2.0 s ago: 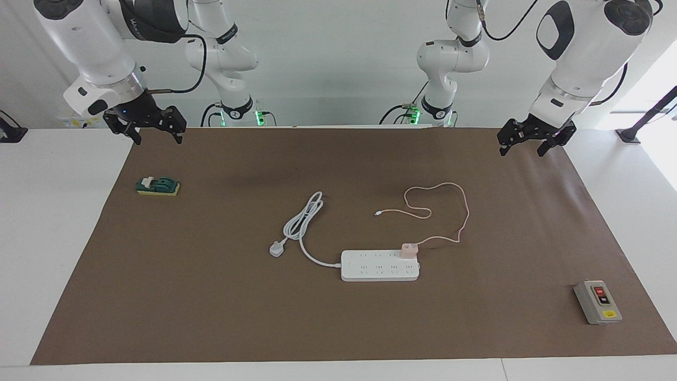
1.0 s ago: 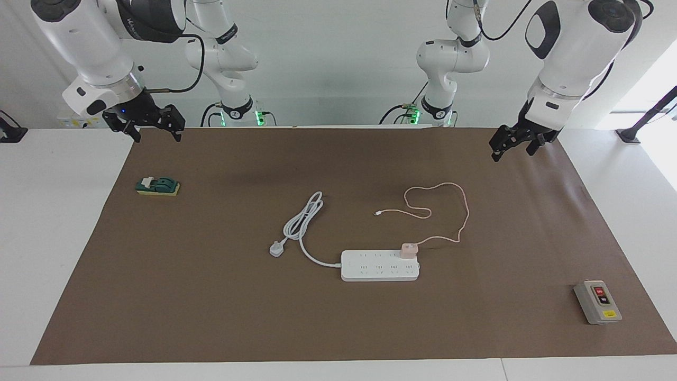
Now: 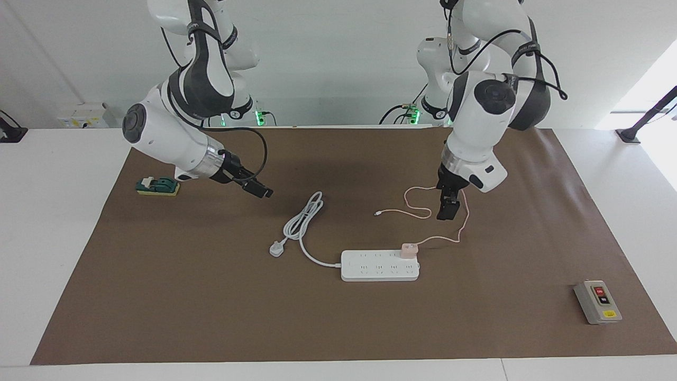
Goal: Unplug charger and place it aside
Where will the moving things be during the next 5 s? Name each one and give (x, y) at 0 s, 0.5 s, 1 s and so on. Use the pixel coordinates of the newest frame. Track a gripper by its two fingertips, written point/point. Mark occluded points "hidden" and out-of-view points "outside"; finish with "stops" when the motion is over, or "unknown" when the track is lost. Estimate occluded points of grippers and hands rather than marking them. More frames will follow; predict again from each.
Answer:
pink charger with cable: (409, 251) (409, 251) (409, 251) (409, 251) (409, 251) (409, 251) (409, 251) (409, 251) (409, 251) (410, 249) (419, 233)
robot's left gripper: (444, 215)/(444, 187) (417, 253)/(411, 225) (411, 258)/(406, 230) (412, 260)/(407, 232) (408, 256)/(406, 239) (408, 256)/(407, 246) (408, 256)/(407, 246) (408, 256)/(407, 246) (408, 256)/(407, 246) (409, 254)/(408, 244) (418, 237)/(418, 227)
robot's right gripper: (249, 176)/(267, 191) (281, 203)/(289, 227) (320, 222)/(323, 251) (347, 241)/(350, 270) (354, 242)/(358, 271) (352, 246)/(356, 275) (350, 248)/(354, 277) (348, 253)/(352, 280) stops

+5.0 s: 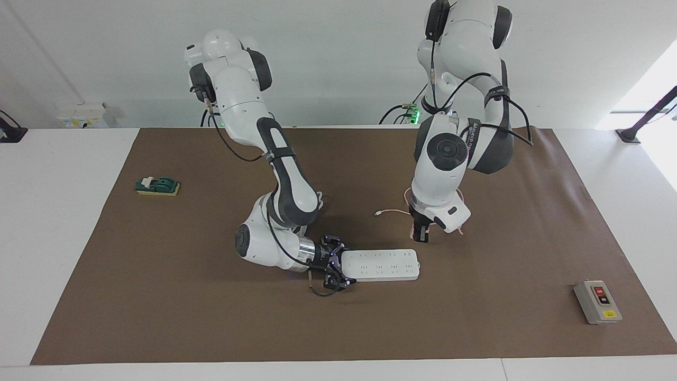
pink charger with cable: (418, 234) (428, 222) (441, 215) (457, 209) (472, 204) (485, 204) (493, 207) stops
robot's left gripper: (418, 237)/(418, 227) (423, 228)/(427, 219) (457, 199)/(466, 194) (478, 192)/(488, 191) (472, 199)/(482, 199) (481, 199)/(493, 199) (507, 192)/(534, 190) (524, 174)/(553, 170) (532, 154)/(562, 147) (518, 154)/(548, 149) (515, 152)/(547, 148)
robot's right gripper: (348, 254)/(352, 280) (357, 253)/(363, 280) (357, 250)/(362, 278) (332, 228)/(339, 258) (288, 193)/(298, 223) (226, 168)/(247, 188) (168, 167)/(201, 173) (117, 150)/(158, 150) (128, 138)/(168, 139) stops

